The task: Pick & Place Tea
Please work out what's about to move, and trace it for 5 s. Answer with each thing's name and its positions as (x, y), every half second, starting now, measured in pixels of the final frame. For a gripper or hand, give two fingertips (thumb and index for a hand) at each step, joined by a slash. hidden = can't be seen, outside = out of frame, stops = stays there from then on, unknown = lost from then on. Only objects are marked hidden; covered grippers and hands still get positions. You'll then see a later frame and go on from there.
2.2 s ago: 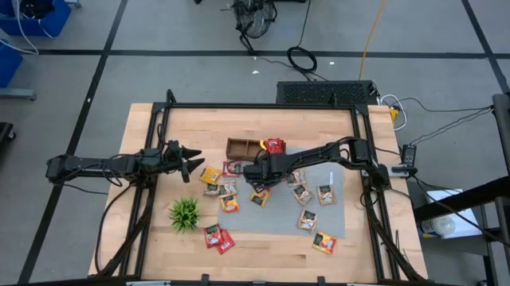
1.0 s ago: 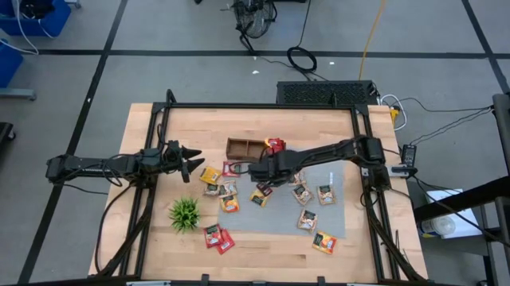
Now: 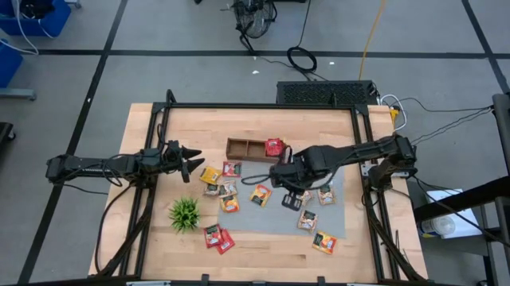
robot's right gripper: (291, 186)/(291, 186) (287, 169)/(287, 169) (277, 155)/(277, 155) (275, 150)/(275, 150) (274, 142)/(274, 142) (273, 143)/(273, 143) (273, 149)/(274, 145) (271, 151)/(273, 144) (265, 153)/(265, 152) (269, 154)/(269, 154) (270, 153)/(270, 153)

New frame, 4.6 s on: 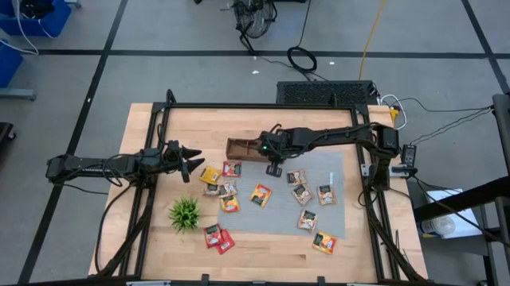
passer-by's hand: outside outside outside outside outside outside outside (64, 203)/(56, 214) (117, 109)/(116, 117) (190, 79)/(185, 87) (284, 35)/(281, 42)
robot's right gripper: (269, 154)/(269, 154) (270, 152)/(270, 152) (271, 155)/(271, 155) (271, 153)/(271, 153) (269, 166)/(269, 166) (270, 173)/(270, 173) (282, 183)/(282, 183) (298, 194)/(298, 191) (309, 196)/(306, 186) (308, 198)/(305, 190) (306, 202)/(302, 194)

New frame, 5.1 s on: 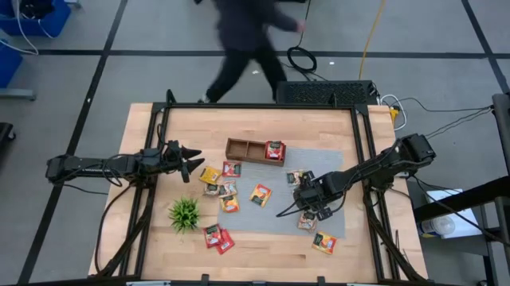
grey tea packet: hidden hidden hidden hidden (279, 174) hidden hidden hidden (255, 149) stops
passer-by's hand: (304, 25)/(302, 32) (379, 11)/(375, 19) (465, 29)/(459, 35) (472, 35)/(473, 38) (477, 39)/(484, 41) outside outside outside outside outside outside
robot's right gripper: (306, 202)/(303, 194) (305, 198)/(304, 198) (304, 196)/(303, 196) (291, 188)/(291, 188) (279, 181)/(279, 181) (265, 176)/(265, 176) (253, 148)/(253, 148) (255, 143)/(255, 143) (259, 146)/(259, 145) (257, 146)/(258, 144) (251, 152)/(253, 146)

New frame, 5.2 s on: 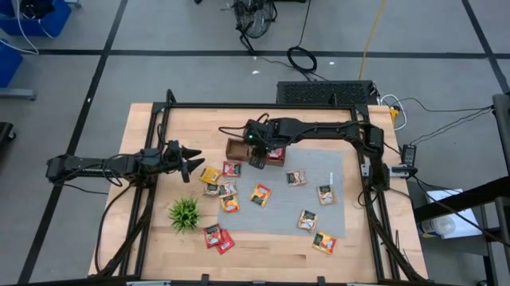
robot's right gripper: (253, 151)/(255, 144) (263, 154)/(266, 145) (284, 162)/(287, 151) (301, 172)/(300, 162) (302, 177)/(304, 168) (300, 174)/(305, 168) (297, 175)/(303, 170) (297, 177)/(302, 173) (299, 175)/(300, 174) (300, 174)/(300, 174) (299, 171)/(299, 171)

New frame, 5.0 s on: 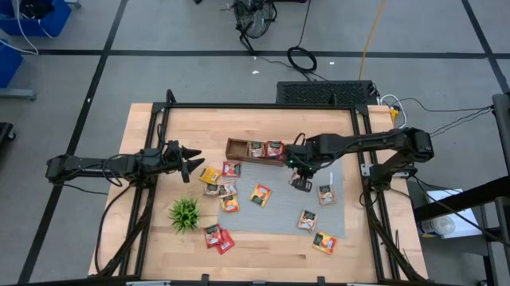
grey tea packet: (297, 178) (292, 180) (274, 167) hidden hidden hidden hidden hidden (258, 150) stops
robot's right gripper: (299, 171)/(299, 171) (293, 172)/(293, 172) (272, 155)/(272, 155) (258, 144)/(258, 144) (253, 134)/(253, 134) (257, 137)/(257, 137) (259, 141)/(259, 141) (259, 143)/(259, 137) (263, 139)/(264, 131) (279, 149)/(282, 140) (299, 157)/(302, 149)

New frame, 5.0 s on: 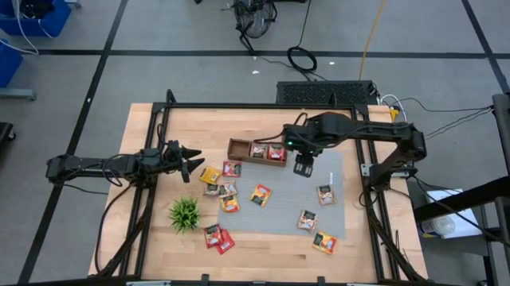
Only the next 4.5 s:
robot's right gripper: (299, 157)/(302, 149) (321, 166)/(322, 157) (334, 182)/(335, 174) (329, 192)/(329, 184) (326, 202)/(325, 194) (326, 206)/(326, 198) (325, 203)/(325, 202) (327, 199)/(327, 199) (324, 187)/(324, 187) (327, 178)/(327, 178)

